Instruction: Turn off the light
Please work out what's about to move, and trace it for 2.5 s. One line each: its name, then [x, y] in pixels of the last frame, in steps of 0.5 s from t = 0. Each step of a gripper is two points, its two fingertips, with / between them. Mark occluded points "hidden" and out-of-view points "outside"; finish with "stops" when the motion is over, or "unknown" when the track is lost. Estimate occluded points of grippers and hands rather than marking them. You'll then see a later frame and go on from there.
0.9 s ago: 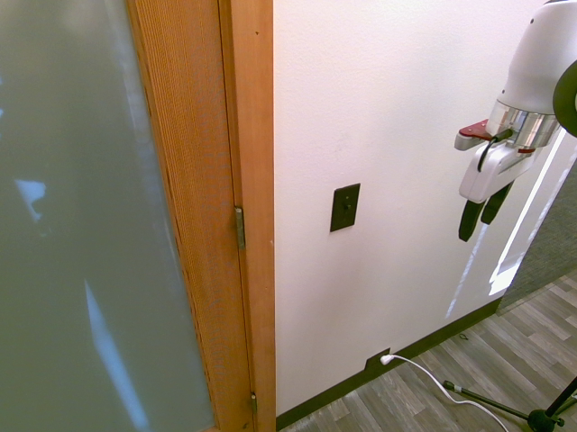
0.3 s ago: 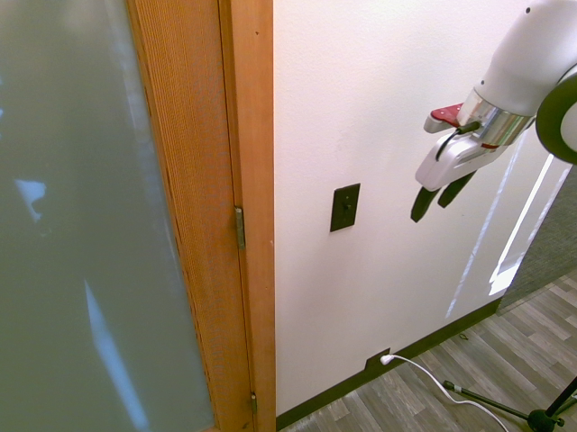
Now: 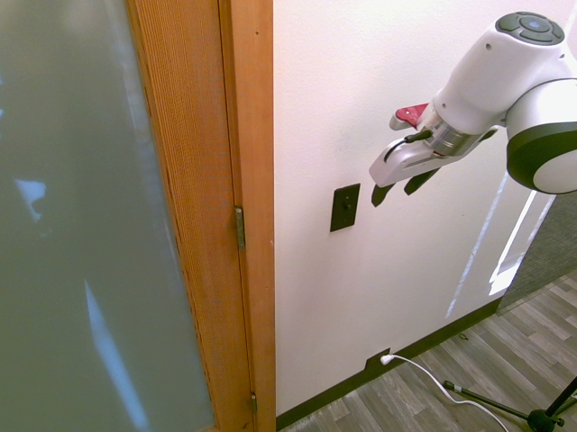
robot gripper: [375, 205]/[408, 193] [352, 204]/[385, 193] [344, 207]/[368, 200] [343, 208]/[356, 203] [345, 207]/[350, 205] [345, 219]/[350, 217]

